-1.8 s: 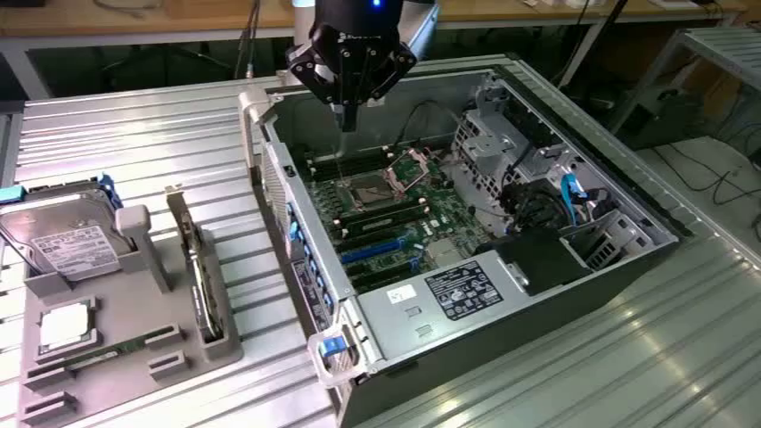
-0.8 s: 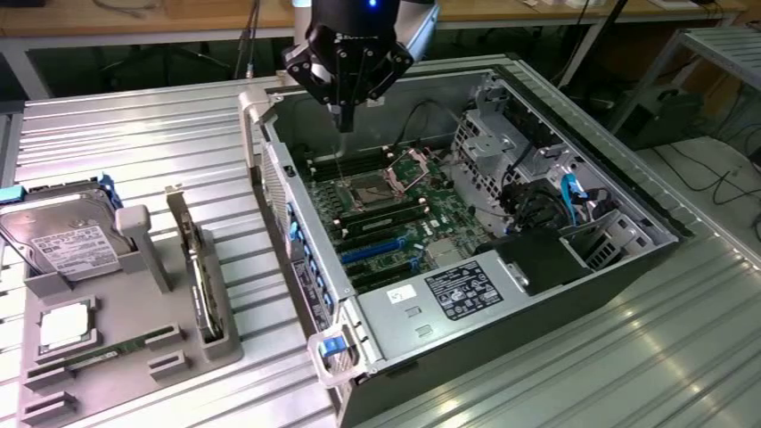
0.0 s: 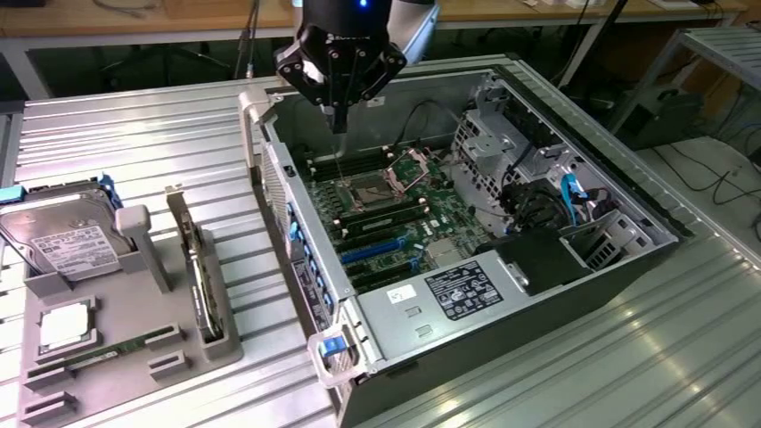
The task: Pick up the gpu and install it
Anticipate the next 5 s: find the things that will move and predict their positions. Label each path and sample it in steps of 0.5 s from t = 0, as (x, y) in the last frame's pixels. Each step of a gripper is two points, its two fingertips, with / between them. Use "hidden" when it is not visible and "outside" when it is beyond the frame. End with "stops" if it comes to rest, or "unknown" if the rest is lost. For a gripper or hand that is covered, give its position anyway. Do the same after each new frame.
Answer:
gripper: (339, 127)/(338, 127) (335, 128)/(335, 128) (333, 128)/(333, 128) (331, 128)/(331, 128) (330, 129)/(329, 129) (328, 129)/(328, 129) (327, 129)/(327, 129) (326, 129)/(325, 129) (324, 130)/(323, 130) (320, 130)/(320, 130) (317, 131)/(316, 131)

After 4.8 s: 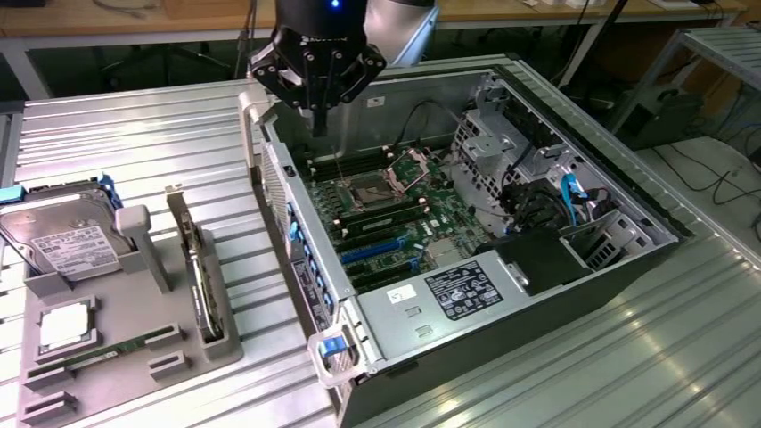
gripper: (318, 131)/(318, 131) (314, 131)/(314, 131) (312, 132)/(311, 132) (309, 132)/(309, 132) (306, 133)/(305, 133) (303, 133)/(303, 133) (300, 134)/(300, 134) (297, 134)/(297, 134) (295, 134)/(294, 135) stops

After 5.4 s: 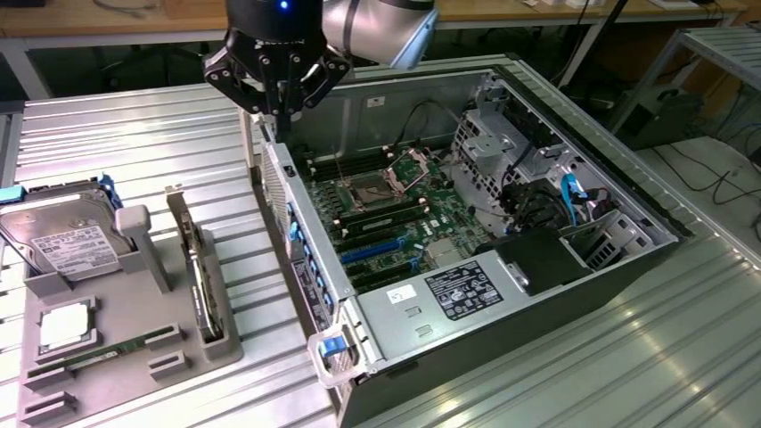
gripper: (285, 136)/(284, 136) (280, 137)/(279, 137) (277, 140)/(277, 140) (273, 142)/(272, 142) (263, 143)/(262, 143) (260, 144)/(259, 144) (253, 145)/(253, 145) (245, 146)/(245, 146) (240, 147)/(240, 147) (235, 148)/(234, 148) (227, 149)/(226, 149)

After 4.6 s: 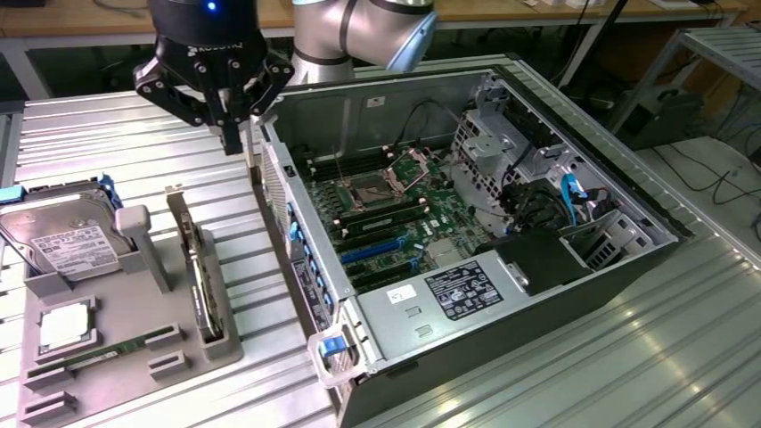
gripper: (234, 148)/(233, 148) (224, 150)/(223, 150) (215, 151)/(215, 151) (203, 153)/(202, 154) (191, 155)/(190, 155) (180, 157)/(179, 157) (168, 159)/(167, 160) (158, 162)/(158, 162) (155, 165)/(154, 165) (155, 170)/(154, 170) (155, 176)/(154, 176)

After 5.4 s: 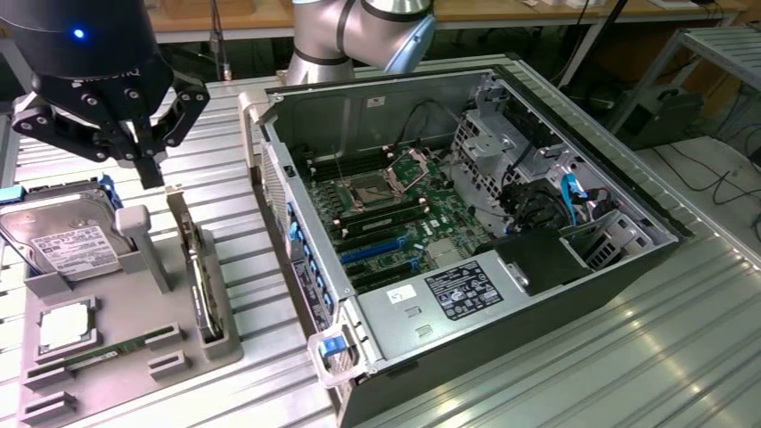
gripper: (154, 180)/(153, 181) (154, 181)/(153, 181) (154, 181)/(153, 181) (156, 181)/(151, 182) (174, 175)/(132, 186) (183, 174)/(121, 189) (183, 181)/(121, 196) (187, 191)/(126, 205) (190, 198)/(130, 211) (192, 204)/(133, 218) (194, 209)/(136, 223)

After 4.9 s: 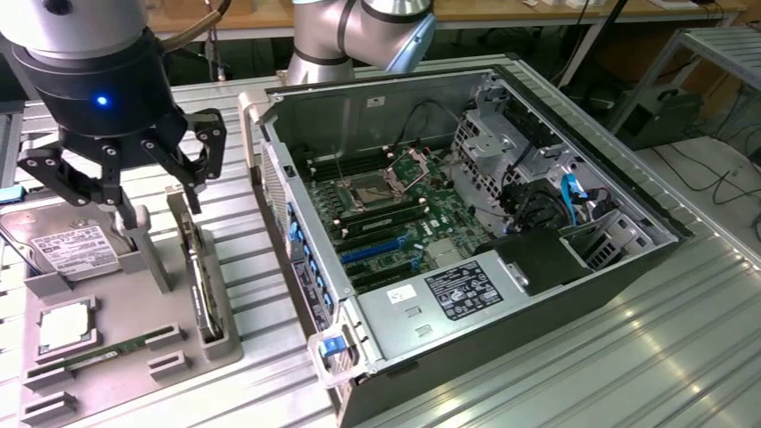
gripper: (194, 208)/(136, 222) (195, 213)/(138, 227) (196, 216)/(140, 230) (197, 219)/(142, 234) (199, 224)/(144, 239) (200, 227)/(146, 242) (201, 229)/(147, 245) (201, 232)/(148, 247) (202, 235)/(150, 250) (203, 239)/(152, 254) (205, 243)/(154, 258)

